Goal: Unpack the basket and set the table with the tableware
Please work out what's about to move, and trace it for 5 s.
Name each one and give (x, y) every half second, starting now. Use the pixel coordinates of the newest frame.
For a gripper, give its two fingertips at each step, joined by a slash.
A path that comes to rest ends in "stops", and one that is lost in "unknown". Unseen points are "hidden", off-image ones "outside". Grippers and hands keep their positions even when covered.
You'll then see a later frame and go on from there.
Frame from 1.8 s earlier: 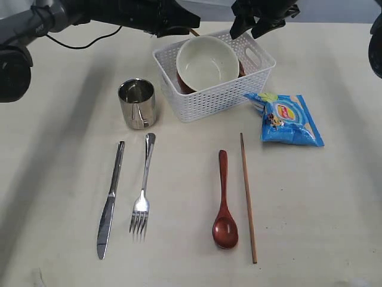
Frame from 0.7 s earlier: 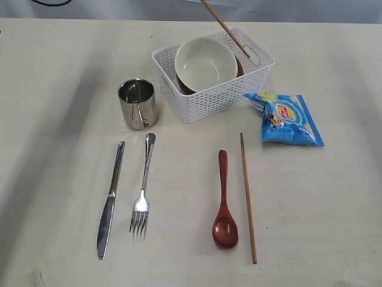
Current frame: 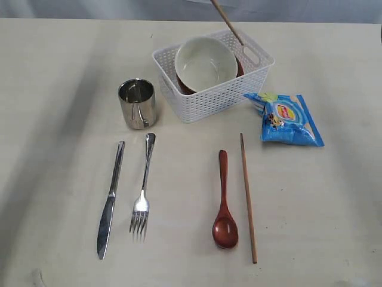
wooden chopstick: (224, 17) (219, 21) (226, 23) (259, 49) (292, 75) (303, 94) (311, 98) (330, 81) (295, 77) (269, 90) (261, 97)
robot's left gripper: outside outside outside outside (153, 29)/(153, 29) (159, 51)/(159, 51) (191, 98)/(197, 104) (215, 140)/(232, 155) (222, 135)/(236, 154) (233, 148)/(249, 171) (243, 157)/(247, 161)
robot's right gripper: outside outside outside outside (299, 58)/(303, 57) (284, 97)/(285, 92) (308, 114)/(303, 110) (321, 101)/(315, 99) (285, 101)/(279, 98) (266, 106)/(260, 103) (250, 115)/(244, 112)

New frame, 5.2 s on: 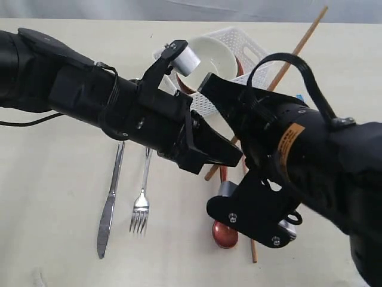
wooden chopstick: (266, 93) (256, 69) (253, 62) (252, 59) (251, 56) (251, 56) (251, 56) (253, 56) (284, 64) (282, 126) (270, 174)
robot's left gripper: (243, 157)/(245, 158) (245, 129)/(247, 131) (230, 118)/(232, 120) (230, 118)/(232, 120) (232, 119)/(234, 121) (232, 119)/(234, 121) (232, 119)/(234, 121) (232, 119)/(234, 121) (221, 111)/(248, 131) (168, 64)/(192, 80) (158, 67)/(183, 83)
robot's right gripper: (250, 116)/(245, 112) (276, 120)/(253, 90) (261, 93)/(284, 50) (282, 54)/(319, 61) (286, 43)/(331, 57) outside (266, 28)/(294, 53) (226, 62)/(251, 77) (253, 52)/(256, 53) (277, 148)/(280, 148) (257, 179)/(261, 179)

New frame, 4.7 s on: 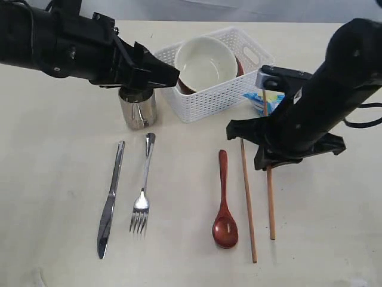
wooden chopstick: (269, 164) (270, 180) (272, 196) (267, 199) (265, 201) (265, 201) (265, 201) (262, 201) (258, 200) (254, 199) (255, 199)
wooden chopstick: (248, 198) (248, 198) (248, 198) (248, 198) (248, 198) (248, 198) (248, 198) (248, 198) (248, 198) (247, 198) (240, 198)
robot's right gripper: (259, 164)/(262, 165) (258, 182)/(261, 182) (266, 197)/(269, 197) (254, 192)/(277, 194) (248, 170)/(270, 172) (271, 149)/(294, 149) (285, 147)/(285, 147) (270, 157)/(270, 157) (264, 152)/(264, 152) (258, 142)/(258, 142) (265, 132)/(265, 132)

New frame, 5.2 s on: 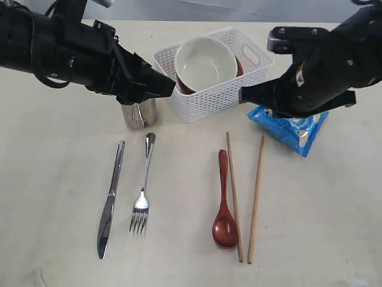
wooden chopstick: (257, 199) (256, 200) (260, 199) (263, 198) (263, 198) (262, 199) (257, 200) (249, 202) (246, 204) stops
robot's left gripper: (155, 72)/(178, 91) (130, 68)/(157, 83) (130, 70)/(157, 85) (130, 70)/(157, 85) (131, 72)/(158, 87) (132, 75)/(159, 90) (133, 77)/(159, 92) (133, 77)/(160, 92) (134, 77)/(160, 93) (131, 38)/(167, 54) (168, 33)/(199, 45)
robot's right gripper: (276, 117)/(276, 117) (297, 103)/(297, 103) (263, 157)/(263, 157) (261, 154)/(261, 154) (269, 144)/(269, 144) (270, 163)/(270, 163) (258, 175)/(258, 175) (256, 187)/(256, 187) (247, 181)/(247, 181) (311, 45)/(311, 45) (319, 52)/(319, 52)

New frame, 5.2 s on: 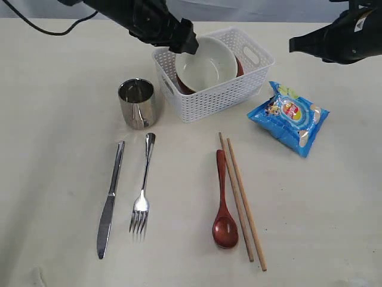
white bowl: (206, 66) (206, 66) (203, 64) (203, 74) (188, 135) (184, 176) (187, 179) stops
robot's left gripper: (167, 39)/(197, 51) (171, 52)/(191, 60) (180, 58)/(182, 59) (185, 23)/(187, 23) (165, 147)/(167, 147) (154, 158)/(156, 158) (160, 169)/(162, 170) (147, 166)/(170, 169) (135, 101)/(160, 109) (167, 29)/(198, 33) (170, 53)/(194, 51)
robot's right gripper: (318, 50)/(318, 50) (318, 49)/(318, 49) (318, 49)/(318, 49) (318, 47)/(318, 47) (319, 56)/(320, 56) (319, 56)/(320, 56) (319, 56)/(320, 56) (319, 56)/(320, 56) (321, 63)/(321, 63) (321, 63)/(321, 63) (320, 60)/(320, 60)

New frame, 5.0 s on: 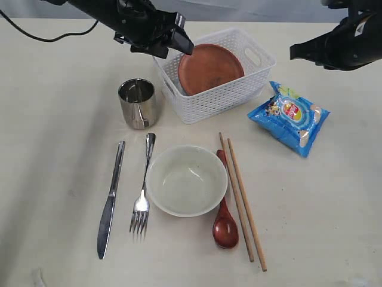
white plastic basket: (214, 75) (213, 73) (212, 71) (212, 71) (209, 71) (196, 67) (188, 62) (187, 62) (183, 62) (180, 62) (178, 63)
brown plate: (211, 71) (210, 69) (209, 68) (209, 68) (207, 67) (194, 63) (187, 57) (187, 57) (183, 57) stops
robot's left gripper: (170, 53)/(194, 51) (177, 46)/(200, 45) (171, 37)/(194, 39) (163, 36)/(185, 37) (164, 54)/(186, 55) (161, 46)/(183, 49) (160, 33)/(182, 38) (157, 37)/(178, 44) (161, 46)/(181, 55) (152, 51)/(173, 61) (164, 55)/(177, 61)
robot's right gripper: (320, 60)/(320, 60) (319, 56)/(319, 56) (318, 51)/(318, 51) (318, 50)/(318, 50) stops

